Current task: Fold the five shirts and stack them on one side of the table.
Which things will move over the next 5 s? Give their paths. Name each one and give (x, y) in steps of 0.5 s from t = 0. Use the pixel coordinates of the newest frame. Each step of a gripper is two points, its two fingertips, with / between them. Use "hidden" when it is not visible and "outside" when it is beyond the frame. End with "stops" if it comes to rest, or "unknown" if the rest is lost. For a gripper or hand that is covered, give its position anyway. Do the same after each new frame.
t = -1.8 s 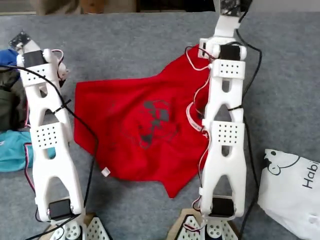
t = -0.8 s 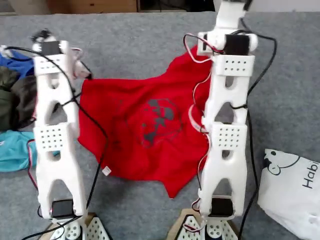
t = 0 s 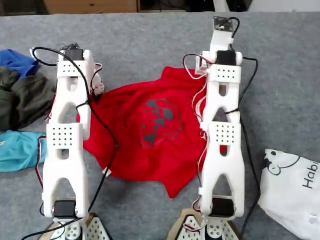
red T-shirt: (158, 130) (157, 128) (157, 128) (157, 128) (155, 122) (154, 113) (153, 104) (164, 79) (183, 117) (186, 136) (174, 121)
left gripper: (95, 103)/(80, 109) (98, 89)/(79, 99) (97, 92)/(84, 98) (96, 94)/(89, 97) (93, 80)/(87, 82) (89, 62)/(84, 64) (85, 44)/(81, 46) (45, 27)/(40, 28) (19, 82)/(14, 83) (33, 116)/(27, 116) (54, 103)/(48, 102)
right gripper: (206, 76)/(210, 77) (206, 77)/(210, 78) (206, 77)/(210, 78) (206, 77)/(210, 78) (209, 66)/(213, 67) (214, 51)/(218, 52) (218, 37)/(222, 38) (257, 10)/(264, 11) (303, 56)/(308, 56) (307, 57)/(313, 57) (266, 21)/(274, 21)

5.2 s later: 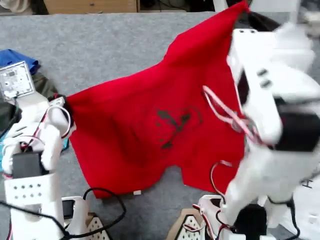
red T-shirt: (169, 118) (161, 103) (157, 88) (158, 108) (161, 120) (162, 124) (160, 126) stops
left gripper: (61, 96)/(55, 96) (58, 56)/(52, 56) (59, 34)/(53, 34) (73, 74)/(69, 75) (88, 113)/(84, 115) (96, 134)/(91, 135) (98, 143)/(94, 144) (107, 147)/(91, 147) (89, 127)/(71, 130) (84, 119)/(67, 123) (84, 116)/(68, 120)
right gripper: (244, 13)/(251, 13) (229, 1)/(236, 1) (226, 1)/(232, 1) (223, 34)/(229, 34) (232, 72)/(237, 71) (234, 113)/(239, 112) (224, 145)/(228, 144) (220, 153)/(229, 151) (223, 148)/(238, 144) (220, 132)/(236, 129) (216, 113)/(232, 112)

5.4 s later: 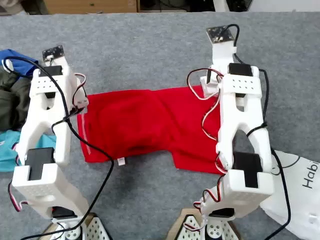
left gripper: (84, 113)/(69, 118) (93, 127)/(77, 132) (102, 142)/(84, 146) (104, 143)/(87, 147) (110, 147)/(93, 148) (111, 147)/(95, 149) (107, 147)/(98, 147) (98, 120)/(92, 120) (97, 115)/(91, 115) stops
right gripper: (212, 99)/(228, 99) (213, 109)/(228, 110) (214, 120)/(229, 122) (214, 122)/(229, 124) (214, 122)/(229, 124) (214, 122)/(229, 124) (215, 122)/(230, 124) (230, 128)/(244, 131) (230, 150)/(243, 153) (226, 158)/(239, 162) (225, 157)/(238, 161)

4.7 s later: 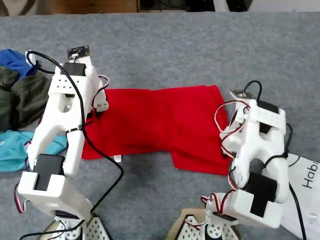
red T-shirt: (159, 125) (159, 125) (159, 125) (159, 125) (159, 125) (159, 125) (160, 123) (160, 122) (160, 123) (161, 113) (164, 85)
left gripper: (97, 116)/(91, 116) (97, 116)/(91, 116) (97, 116)/(91, 116) (97, 116)/(91, 116) (97, 116)/(91, 116) (97, 115)/(91, 115) (97, 112)/(91, 113) (97, 110)/(91, 111) (96, 102)/(91, 102) (89, 63)/(84, 64) (57, 41)/(50, 43)
right gripper: (225, 157)/(238, 161) (225, 157)/(238, 161) (224, 157)/(236, 161) (223, 160)/(231, 162) (224, 160)/(230, 162) (227, 154)/(232, 155) (232, 144)/(237, 145) (235, 136)/(240, 137) (234, 127)/(238, 128) (251, 91)/(255, 92) (284, 52)/(287, 53)

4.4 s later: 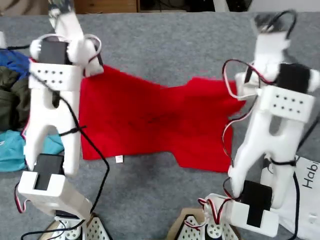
red T-shirt: (160, 118) (163, 91) (167, 63) (166, 68) (165, 80) (163, 81) (164, 92) (166, 102) (166, 110) (165, 115) (164, 117)
left gripper: (96, 67)/(91, 68) (63, 45)/(56, 47) (31, 23)/(22, 25) (39, 26)/(31, 28) (58, 35)/(50, 38) (72, 32)/(66, 34) (83, 52)/(77, 54) (94, 73)/(89, 74) (103, 97)/(98, 98) (100, 115)/(95, 115) (96, 125)/(91, 125)
right gripper: (244, 99)/(249, 100) (277, 60)/(281, 61) (310, 20)/(313, 22) (296, 9)/(300, 10) (271, 4)/(276, 4) (246, 5)/(252, 5) (241, 27)/(246, 27) (235, 48)/(240, 49) (230, 92)/(235, 93) (226, 129)/(231, 130) (226, 150)/(231, 150)

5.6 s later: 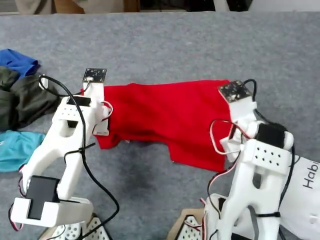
left gripper: (102, 132)/(97, 132) (98, 131)/(92, 131) (109, 131)/(88, 131) (81, 91)/(60, 96) (96, 102)/(85, 105) (102, 101)/(96, 103) (107, 83)/(93, 85) (119, 103)/(106, 101) (117, 116)/(106, 115) (115, 130)/(106, 129) (114, 141)/(106, 140)
right gripper: (230, 156)/(234, 156) (222, 158)/(227, 158) (221, 158)/(232, 158) (224, 129)/(238, 129) (213, 108)/(223, 108) (215, 91)/(222, 92) (212, 90)/(222, 91) (220, 75)/(233, 77) (216, 81)/(229, 83) (213, 86)/(225, 88) (210, 91)/(222, 93)

